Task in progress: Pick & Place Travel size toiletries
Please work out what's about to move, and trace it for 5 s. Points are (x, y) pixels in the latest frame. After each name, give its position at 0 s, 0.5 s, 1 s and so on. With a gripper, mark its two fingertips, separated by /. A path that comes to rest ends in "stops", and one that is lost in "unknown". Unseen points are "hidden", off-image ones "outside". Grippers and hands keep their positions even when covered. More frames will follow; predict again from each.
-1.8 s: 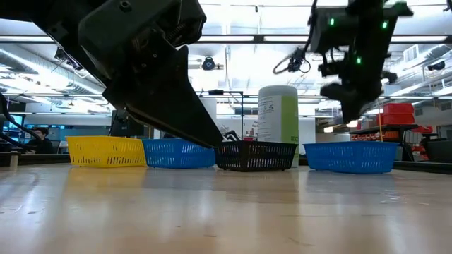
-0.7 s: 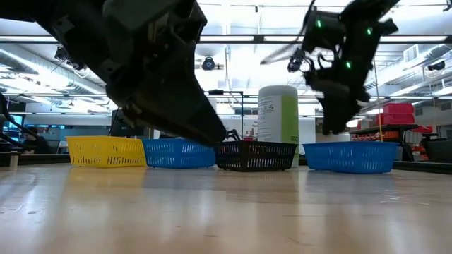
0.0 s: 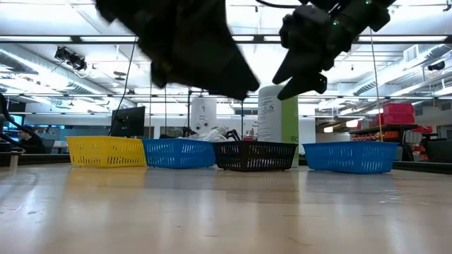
wrapped blue and white toothbrush: hidden hidden hidden hidden hidden hidden hidden (367, 138) (345, 127) (322, 115) (299, 104)
robot's left gripper: (245, 99)/(256, 91) (251, 71)/(261, 63) (265, 22)/(275, 15) (265, 25)/(275, 18) (265, 27)/(276, 19) (266, 33)/(276, 27) (270, 43)/(281, 34) (317, 73)/(333, 58) (302, 131)/(317, 126) (306, 132)/(308, 132) (261, 96)/(262, 95)
robot's right gripper: (275, 84)/(280, 98) (311, 82)/(306, 104) (329, 48)/(316, 80) (328, 32)/(309, 69) outside outside (451, 165)/(450, 165) (347, 133)/(347, 133) (322, 133)/(322, 133) (318, 128)/(316, 128) (342, 98)/(334, 103)

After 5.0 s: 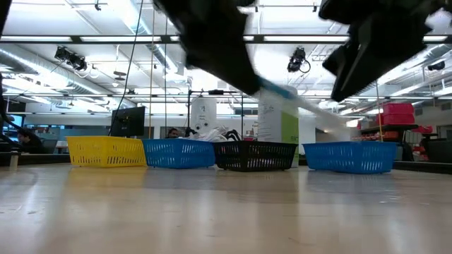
wrapped blue and white toothbrush: (299, 104) (185, 73) (198, 121) (196, 138) stops
robot's left gripper: (261, 96)/(262, 95) (167, 64)/(169, 64) (179, 115)/(180, 115) (167, 145)/(171, 145) (168, 143)/(177, 143) (188, 123)/(197, 123) (178, 137)/(178, 137) (172, 145)/(172, 145) (174, 144)/(174, 144) (184, 114)/(184, 114) (146, 94)/(147, 86)
robot's right gripper: (342, 98)/(334, 103) (358, 72)/(347, 80) (362, 86)/(351, 93) (355, 83)/(345, 90) (345, 81)/(333, 90) (339, 85)/(323, 98) (337, 82)/(320, 95) (335, 82)/(321, 94) (335, 81)/(319, 96) (339, 86)/(322, 101) (335, 107)/(315, 121)

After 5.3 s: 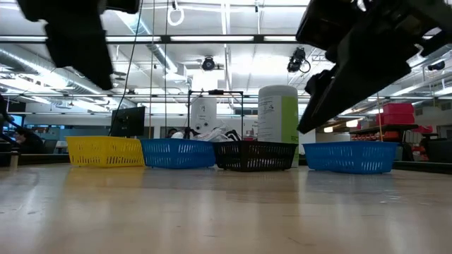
clear plastic toiletry packet: hidden hidden hidden hidden (59, 143) (223, 71) (220, 83) (230, 80) (235, 86) (262, 113) (265, 113)
robot's left gripper: (112, 89)/(113, 75) outside outside outside (42, 152)/(44, 150) (233, 72)/(235, 67) (223, 91)/(224, 88) (238, 81)/(240, 77) (237, 84)/(240, 77) (238, 84)/(243, 74) (240, 88)/(246, 80)
robot's right gripper: (317, 119)/(301, 130) (301, 139)/(292, 145) (302, 138)/(291, 145) (300, 137)/(291, 144) (266, 75)/(252, 94) (247, 49)/(238, 72) (240, 53)/(235, 72) (238, 59)/(235, 69) (245, 77)/(243, 81) (272, 89)/(270, 91) (267, 101)/(268, 102)

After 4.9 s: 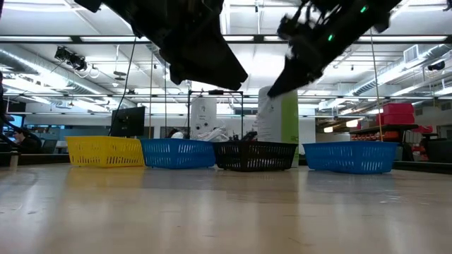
robot's left gripper: (239, 87)/(245, 80) (240, 91)/(246, 84) (237, 93)/(243, 86) (138, 135)/(140, 127) outside outside outside outside outside outside outside
robot's right gripper: (269, 93)/(270, 93) (249, 130)/(251, 129) (241, 111)/(245, 114) (277, 86)/(268, 102) (297, 74)/(283, 93) (277, 87)/(269, 99) (277, 88)/(269, 99) (277, 87)/(268, 98) (272, 85)/(264, 96) stops

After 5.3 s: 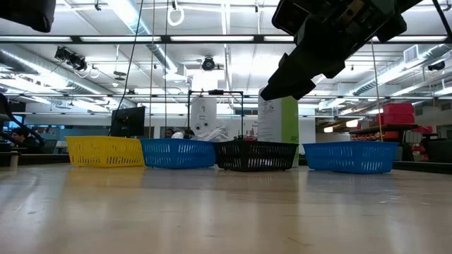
white printed sachet: hidden hidden hidden (72, 148) (142, 128) (198, 113) (206, 129) (267, 121) hidden hidden hidden
robot's left gripper: outside outside outside (107, 137)/(106, 139) (203, 112)/(204, 112) (211, 111)/(212, 112) (210, 112)/(212, 113) (210, 113)/(216, 114) (215, 115)/(220, 117) stops
robot's right gripper: (272, 85)/(265, 96) (272, 85)/(265, 96) (270, 84)/(263, 94) (236, 52)/(231, 67) (218, 87)/(217, 99) (219, 95)/(218, 101) (221, 100)/(220, 104) (277, 117)/(276, 118) (335, 82)/(338, 81) (334, 119)/(339, 119) (333, 136)/(340, 135)

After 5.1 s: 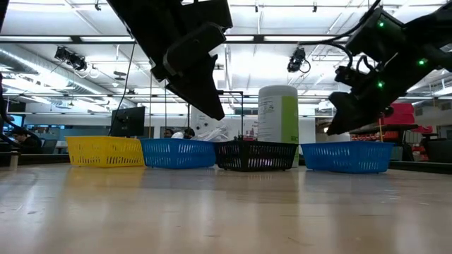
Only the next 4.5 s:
robot's left gripper: (216, 116)/(221, 118) (212, 120)/(216, 120) (180, 45)/(182, 42) (147, 44)/(147, 37) (141, 37)/(138, 28) (133, 59)/(129, 50) (128, 67)/(123, 59) (129, 58)/(124, 50) (122, 50)/(114, 40) (117, 39)/(106, 29)
robot's right gripper: (329, 134)/(337, 133) (314, 107)/(323, 109) (321, 20)/(318, 32) outside outside outside outside (432, 0)/(432, 0) (426, 19)/(426, 19) (424, 26)/(424, 26)

